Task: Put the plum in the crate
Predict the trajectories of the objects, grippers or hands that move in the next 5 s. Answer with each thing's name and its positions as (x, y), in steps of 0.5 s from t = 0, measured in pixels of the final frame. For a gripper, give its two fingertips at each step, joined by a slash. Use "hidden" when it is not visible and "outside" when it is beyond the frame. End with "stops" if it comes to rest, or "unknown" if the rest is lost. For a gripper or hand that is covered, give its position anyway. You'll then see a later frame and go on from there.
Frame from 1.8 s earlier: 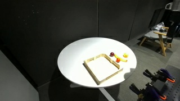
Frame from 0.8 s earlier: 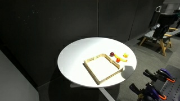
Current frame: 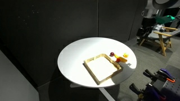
gripper: (145, 39)/(139, 42) (138, 39)/(132, 42) (131, 40)/(125, 43) (125, 42)/(119, 44) (120, 44)/(115, 46) (117, 46)/(113, 49) (116, 46)/(112, 48) (115, 45)/(111, 48) (116, 46)/(113, 49) (118, 47)/(114, 50) (118, 47)/(115, 50)

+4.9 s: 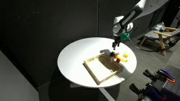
dark purple plum: (112, 54) (112, 54) (112, 54) (112, 54) (112, 54) (112, 54) (112, 54) (112, 54) (112, 53) (112, 52) (113, 49)
gripper: (118, 47)/(115, 50) (118, 47)/(114, 51) (116, 48)/(113, 51) (116, 49)/(112, 52) (115, 49)/(112, 53) (115, 50)/(112, 54) (115, 51)/(112, 54) (115, 52)/(111, 55) (114, 53)/(112, 55) (114, 51)/(112, 53) (114, 48)/(112, 50)

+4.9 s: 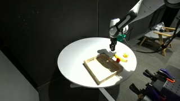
dark purple plum: (113, 49) (112, 50) (109, 54) (108, 58) (107, 60) (107, 61) stops
gripper: (114, 48)/(112, 51) (113, 49)/(111, 52) (110, 53)/(109, 56) (109, 57)/(108, 60) (109, 58)/(108, 62) (110, 57)/(108, 62) (114, 53)/(111, 58) (120, 51)/(116, 55) (126, 50)/(120, 55) (132, 48)/(126, 53) (136, 46)/(129, 50)

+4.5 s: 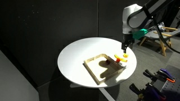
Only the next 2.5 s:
gripper: (131, 49)/(125, 53) (135, 46)/(129, 50) (138, 43)/(132, 47) (144, 40)/(138, 44) (147, 39)/(140, 43) (147, 39)/(140, 43)

